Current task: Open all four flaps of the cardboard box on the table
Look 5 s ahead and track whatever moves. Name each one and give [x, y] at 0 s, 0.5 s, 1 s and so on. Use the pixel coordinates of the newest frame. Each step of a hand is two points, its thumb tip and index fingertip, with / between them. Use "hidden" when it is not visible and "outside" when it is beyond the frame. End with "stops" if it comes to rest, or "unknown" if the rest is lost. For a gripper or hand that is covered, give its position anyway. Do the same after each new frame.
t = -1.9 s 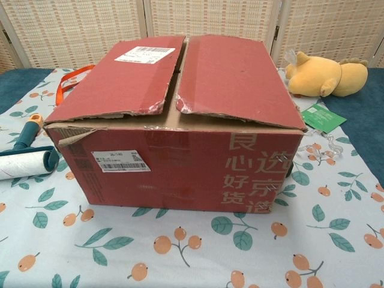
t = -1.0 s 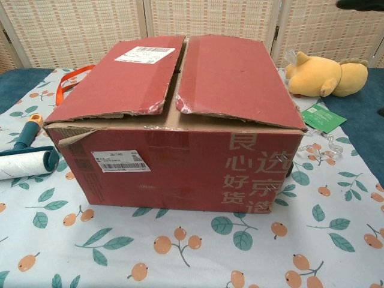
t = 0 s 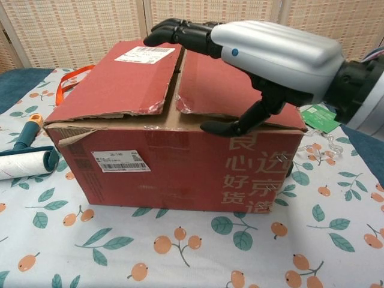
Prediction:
red cardboard box: [178, 123] [178, 123] [178, 121] [186, 116] [182, 123] [181, 125] [181, 125] [181, 125] [181, 125] [180, 124] [179, 122]
right robot hand: [201, 127]/[145, 42] [188, 121]/[136, 42] [188, 92]/[142, 9] [289, 33]/[259, 2] outside outside outside outside outside outside outside
left robot hand: outside outside outside outside outside outside outside [36, 122]/[64, 60] [68, 127]/[95, 65] [94, 121]/[114, 62] [102, 108]/[120, 47]

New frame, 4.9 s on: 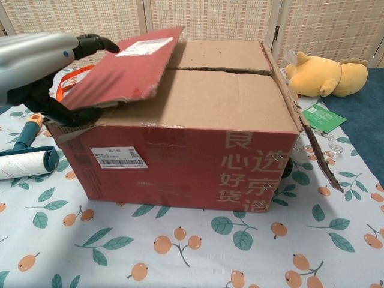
red cardboard box: [179, 122] [179, 121] [176, 118] [165, 114] [173, 120] [178, 124] [178, 124] [178, 124] [178, 124] [178, 124] [179, 117]
right robot hand: outside outside outside outside outside [356, 76]/[307, 1] [311, 76]/[268, 10] [260, 69]/[227, 13] [242, 72]/[214, 22] [236, 73]/[214, 32] [231, 36]/[209, 9]
left robot hand: [102, 110]/[119, 50] [104, 101]/[126, 33] [92, 54]/[107, 6] [28, 33]/[20, 0] outside outside outside outside outside outside outside

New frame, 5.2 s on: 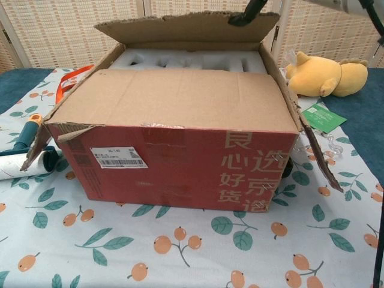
red cardboard box: [179, 115] [179, 109] [179, 110] [178, 122] [178, 124] [178, 124] [178, 125] [177, 125] [177, 123] [175, 116] [174, 105]
right robot hand: [229, 21]/[207, 0] outside outside [228, 7]/[213, 0] [242, 30]/[226, 0] [241, 53]/[227, 10] [232, 65]/[219, 23] [234, 68]/[222, 26] [233, 55]/[222, 19] [236, 24]/[230, 10] outside

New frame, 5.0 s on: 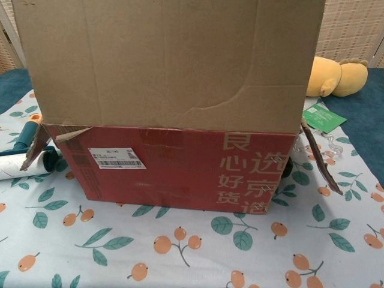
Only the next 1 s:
red cardboard box: [174, 105] [180, 122] [175, 150]
right robot hand: outside [300, 0]/[267, 0] [367, 75]/[290, 10]

